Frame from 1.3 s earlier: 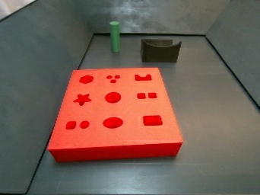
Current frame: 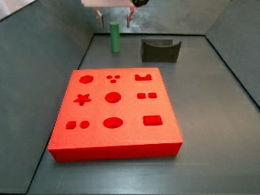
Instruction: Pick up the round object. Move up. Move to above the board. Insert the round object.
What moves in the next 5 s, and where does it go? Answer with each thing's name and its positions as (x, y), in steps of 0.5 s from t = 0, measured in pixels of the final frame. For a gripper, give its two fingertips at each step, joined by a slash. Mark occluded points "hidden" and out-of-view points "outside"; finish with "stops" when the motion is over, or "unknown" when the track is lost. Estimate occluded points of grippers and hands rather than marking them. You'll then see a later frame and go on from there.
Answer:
green cylinder peg: (115, 37) (114, 36) (113, 36) (112, 37) (112, 31) (110, 19) (106, 6) (104, 0) (106, 0) (112, 0) (116, 0)
gripper: (128, 27)/(105, 27) (119, 31)/(106, 31) (117, 32)/(107, 32) (118, 31)/(108, 31) (118, 28)/(108, 28) (117, 14)/(106, 14) outside outside outside outside outside

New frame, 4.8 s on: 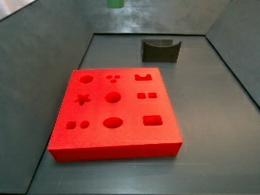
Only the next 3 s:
green cylinder peg: (115, 0) (118, 0) (119, 5) (119, 12) (119, 30) (117, 58) (114, 73)
gripper: outside outside outside outside (132, 19)/(111, 17) (130, 58)/(110, 56) (126, 69)/(107, 67)

